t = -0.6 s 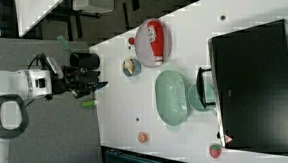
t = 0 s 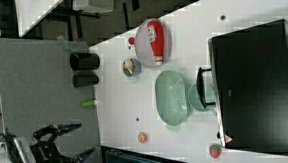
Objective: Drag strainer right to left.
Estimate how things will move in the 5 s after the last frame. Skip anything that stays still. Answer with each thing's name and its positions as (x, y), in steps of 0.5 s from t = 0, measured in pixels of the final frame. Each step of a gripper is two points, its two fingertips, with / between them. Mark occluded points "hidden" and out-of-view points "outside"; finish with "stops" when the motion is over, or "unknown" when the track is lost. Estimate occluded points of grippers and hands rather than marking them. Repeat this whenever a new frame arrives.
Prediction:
green oval strainer: (172, 98) (172, 98) (172, 98) (172, 98) (170, 97) (165, 96) (158, 97) (150, 99) (142, 101) (136, 101) (129, 100)
black robot gripper: (81, 125)/(95, 148) (123, 110)/(132, 131) (161, 96)/(166, 115) (168, 91)/(171, 109) (167, 88)/(170, 106) (159, 88)/(162, 105) (152, 89)/(155, 105) (146, 91)/(149, 107) (141, 92)/(142, 107) (135, 92)/(136, 107) (129, 91)/(130, 106)

